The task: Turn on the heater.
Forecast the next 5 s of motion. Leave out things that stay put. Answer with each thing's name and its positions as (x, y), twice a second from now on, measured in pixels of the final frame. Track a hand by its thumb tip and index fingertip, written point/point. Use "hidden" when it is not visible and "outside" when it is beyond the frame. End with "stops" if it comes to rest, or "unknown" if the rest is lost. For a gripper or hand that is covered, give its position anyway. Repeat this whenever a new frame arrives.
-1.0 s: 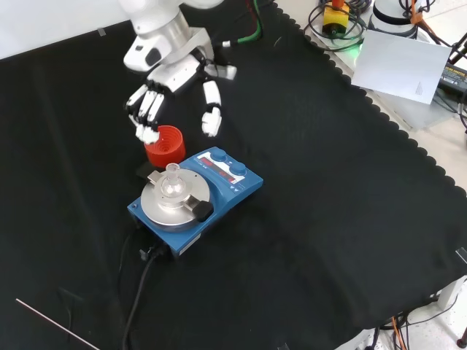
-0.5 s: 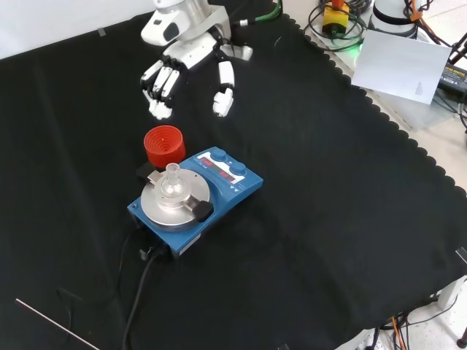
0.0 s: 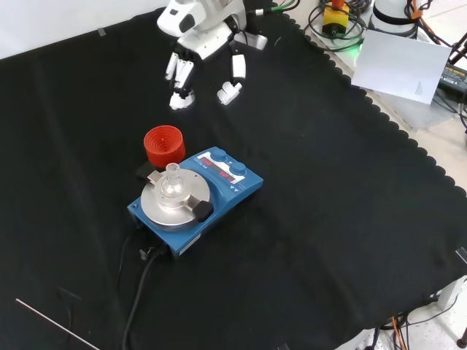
white five-fingered robot hand: (223, 102)/(176, 107) (233, 96)/(196, 109) (243, 98)/(211, 116) (247, 100)/(219, 126) (252, 106)/(224, 137) (259, 115)/(232, 148) (263, 122)/(239, 156) (263, 125)/(239, 159) (262, 128)/(239, 162) stops

